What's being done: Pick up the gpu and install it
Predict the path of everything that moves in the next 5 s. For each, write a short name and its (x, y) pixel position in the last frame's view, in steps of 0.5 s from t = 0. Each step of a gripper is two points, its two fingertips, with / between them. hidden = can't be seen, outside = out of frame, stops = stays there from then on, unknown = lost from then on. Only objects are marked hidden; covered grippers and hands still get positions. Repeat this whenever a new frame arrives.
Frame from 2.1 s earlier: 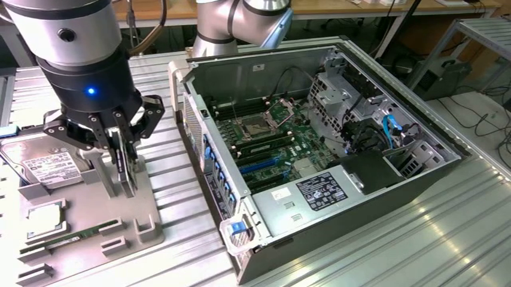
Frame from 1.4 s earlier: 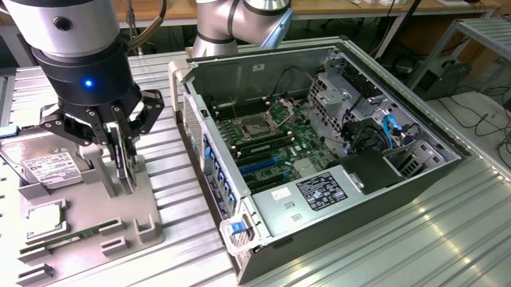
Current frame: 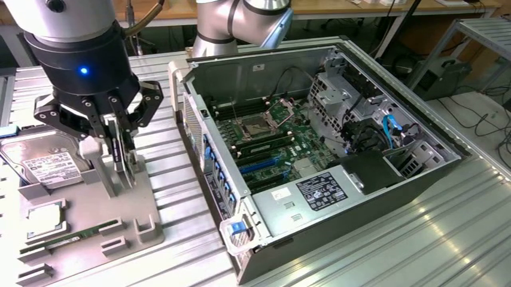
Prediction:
graphics card: (121, 151) (121, 148) (120, 145) (119, 143) (118, 139) (117, 136) (116, 133) (115, 130) (114, 127) (113, 124) (112, 122)
gripper: (130, 146)/(116, 149) (129, 144)/(115, 147) (128, 142)/(114, 145) (128, 139)/(113, 142) (127, 137)/(112, 140) (126, 133)/(111, 136) (124, 130)/(110, 133) (123, 126)/(108, 129) (123, 124)/(107, 127) (121, 120)/(106, 123) (121, 118)/(105, 121)

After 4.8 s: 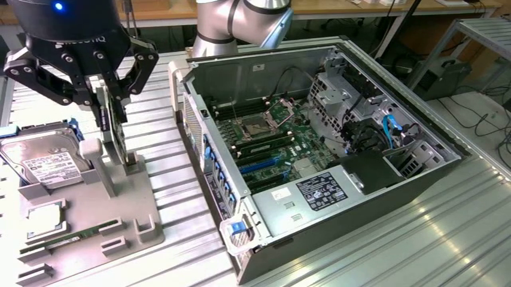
graphics card: (113, 123) (112, 121) (111, 118) (110, 115) (109, 112) (107, 109) (106, 106) (108, 106) (109, 105) (111, 105) (114, 104)
gripper: (121, 119)/(105, 121) (120, 117)/(104, 120) (119, 114)/(103, 117) (118, 112)/(102, 115) (118, 109)/(101, 112) (116, 105)/(100, 108) (116, 104)/(99, 107) (116, 104)/(99, 106) (117, 103)/(100, 106) (121, 103)/(104, 106) (124, 102)/(107, 105)

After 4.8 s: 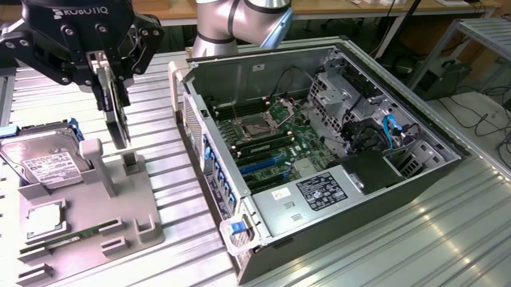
graphics card: (113, 104) (116, 104) (119, 103) (122, 103) (128, 102) (133, 101) (138, 100) (144, 99) (150, 98) (156, 97) (161, 96)
gripper: (123, 102)/(106, 105) (125, 102)/(109, 105) (128, 102)/(111, 104) (130, 101)/(114, 104) (134, 100)/(118, 103) (140, 99)/(124, 102) (145, 99)/(129, 101) (151, 98)/(135, 100) (156, 97)/(140, 100) (160, 96)/(145, 99) (165, 95)/(151, 98)

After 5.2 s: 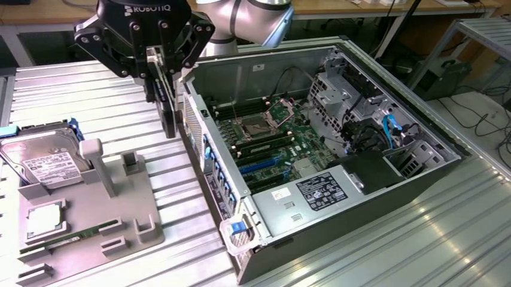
graphics card: (164, 96) (167, 95) (170, 95) (172, 95) (175, 95) (178, 94) (182, 93) (188, 92) (196, 91) (204, 89) (235, 84)
gripper: (168, 95)/(153, 97) (171, 94)/(156, 97) (173, 94)/(158, 97) (175, 94)/(161, 96) (177, 93)/(163, 96) (181, 93)/(167, 95) (186, 92)/(172, 94) (191, 91)/(177, 93) (194, 90)/(181, 93) (206, 88)/(192, 91) (227, 85)/(214, 87)

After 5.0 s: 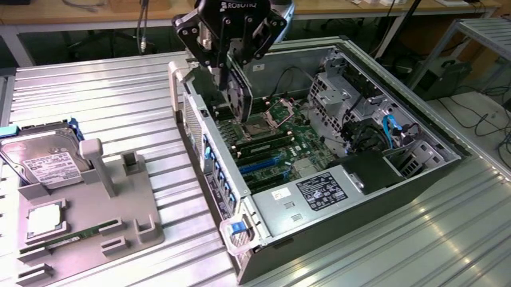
graphics card: (235, 84) (262, 80) (276, 78) (282, 77) (287, 76) (291, 75) (296, 74) (301, 73) (307, 72) (310, 71) (313, 71)
gripper: (227, 85)/(214, 87) (261, 79)/(250, 81) (277, 77)/(266, 79) (280, 76)/(270, 78) (284, 76)/(274, 77) (289, 75)/(279, 77) (294, 74)/(284, 76) (299, 73)/(289, 75) (305, 72)/(296, 74) (310, 72)/(300, 73) (315, 71)/(305, 72)

